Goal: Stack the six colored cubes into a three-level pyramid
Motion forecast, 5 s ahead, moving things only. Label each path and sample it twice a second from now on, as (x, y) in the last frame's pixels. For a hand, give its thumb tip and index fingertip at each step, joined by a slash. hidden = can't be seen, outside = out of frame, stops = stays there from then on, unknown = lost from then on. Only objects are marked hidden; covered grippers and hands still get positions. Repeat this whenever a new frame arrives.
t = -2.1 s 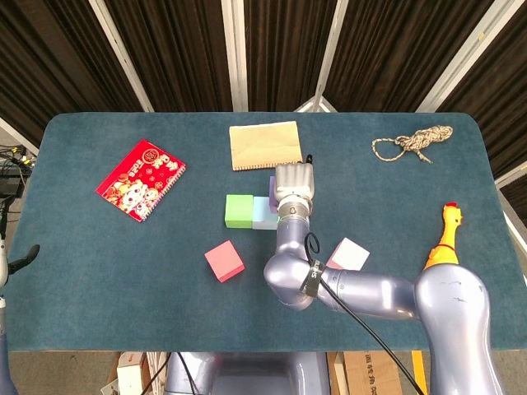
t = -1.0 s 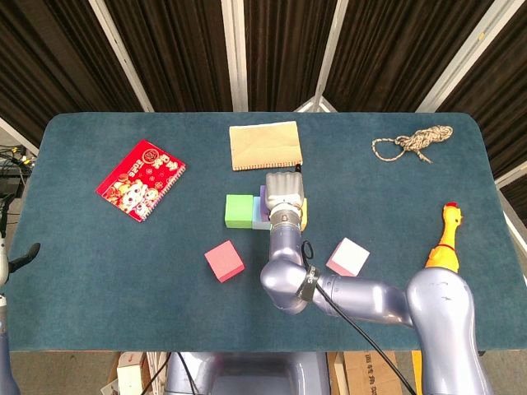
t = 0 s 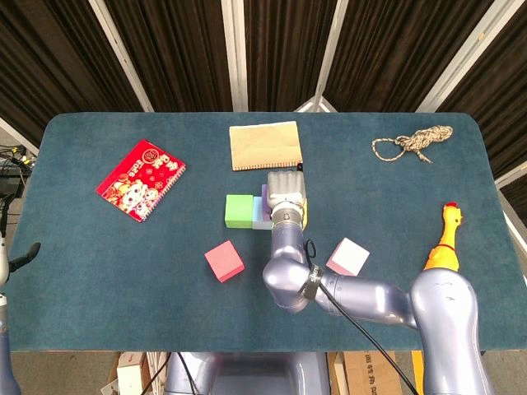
left robot hand: (39, 244)/(14, 195) (40, 244)/(16, 194) (41, 244)/(20, 189) (41, 244)/(21, 188) stops

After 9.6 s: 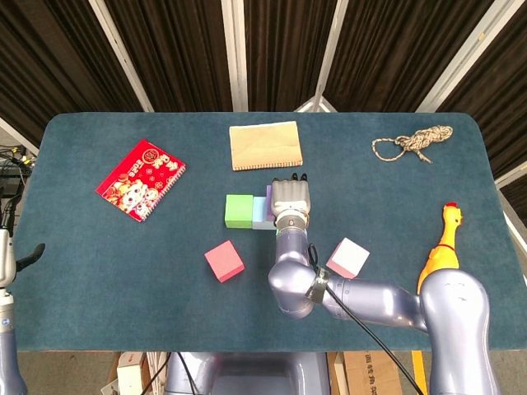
left robot hand: (43, 244)/(22, 185) (42, 244)/(22, 185) (43, 244)/(22, 187) (48, 249)/(27, 198) (63, 245)/(50, 192) (91, 247)/(93, 189) (125, 284)/(135, 226) (156, 282)/(166, 227) (176, 281)/(186, 227) (191, 283)/(201, 228) (201, 286)/(209, 229)
right robot hand: (277, 223)/(277, 179) (276, 224)/(276, 179) (275, 223)/(274, 177) (326, 199)/(331, 144) (383, 225)/(394, 168) (429, 278)/(446, 225) (436, 286)/(449, 239) stops

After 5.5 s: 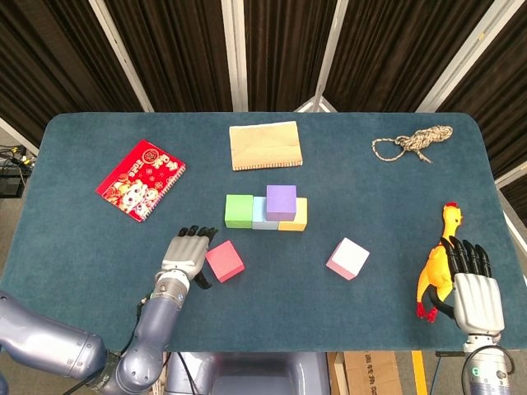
red cube: (225, 261) (225, 261) (225, 261) (225, 261) (225, 261) (225, 261) (225, 261) (225, 261) (225, 259) (223, 256) (216, 250)
left robot hand: (210, 286)/(217, 230) (215, 288)/(221, 231) (221, 289)/(223, 233) (223, 287)/(223, 232) (218, 287)/(218, 231) (219, 287)/(219, 231) (218, 287)/(217, 232) (221, 286)/(220, 233) (221, 280)/(219, 232) (220, 273)/(220, 233) (211, 266)/(216, 227)
right robot hand: (430, 286)/(442, 239) (435, 288)/(449, 241) (438, 288)/(452, 239) (440, 288)/(454, 239) (437, 287)/(451, 239) (437, 286)/(451, 239) (441, 286)/(456, 238) (441, 286)/(456, 238) (442, 285)/(457, 238) (442, 284)/(459, 237) (439, 285)/(455, 238)

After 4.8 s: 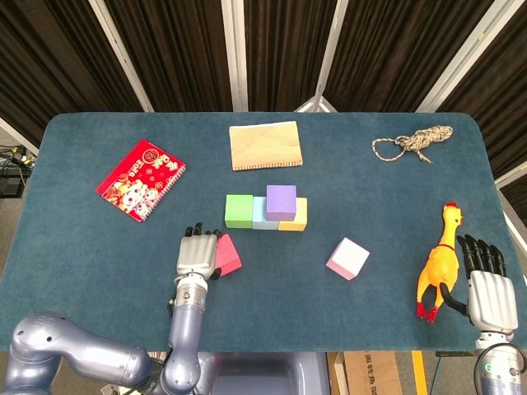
red cube: (222, 255) (209, 244) (193, 239) (174, 237) (161, 240) (153, 242) stops
left robot hand: (219, 272)/(220, 233) (203, 260)/(211, 221) (183, 255)/(197, 218) (164, 251)/(179, 217) (150, 254)/(166, 220) (142, 257)/(158, 220) (139, 261)/(156, 214) (130, 264)/(142, 212) (131, 264)/(135, 214) (141, 259)/(147, 217) (151, 260)/(157, 218)
right robot hand: (441, 284)/(458, 237) (436, 285)/(451, 239) (433, 286)/(448, 240) (431, 286)/(445, 240) (431, 287)/(445, 240) (432, 287)/(446, 240) (432, 287)/(446, 240) (431, 287)/(445, 240) (432, 287)/(446, 240) (435, 287)/(450, 240) (436, 287)/(451, 239)

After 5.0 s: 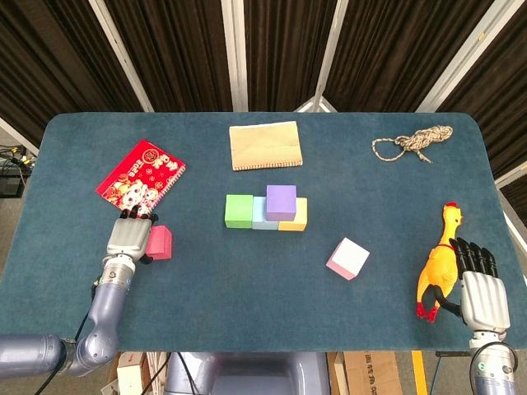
red cube: (154, 243) (154, 243) (155, 243) (156, 240) (167, 221) (191, 196) (206, 186) (214, 189) (223, 192) (233, 196) (239, 197)
left robot hand: (152, 260)/(157, 218) (150, 258)/(155, 219) (150, 258)/(156, 221) (152, 255)/(156, 219) (157, 235)/(168, 198) (181, 209)/(193, 172) (196, 198)/(207, 160) (205, 201)/(216, 163) (215, 205)/(225, 167) (226, 209)/(236, 171) (232, 211)/(241, 173)
right robot hand: (436, 287)/(451, 239) (436, 286)/(451, 239) (436, 286)/(450, 239) (436, 286)/(451, 239) (437, 286)/(453, 239) (442, 286)/(458, 239) (442, 286)/(458, 239) (441, 285)/(458, 239) (444, 285)/(461, 239) (446, 284)/(464, 238) (447, 284)/(465, 238)

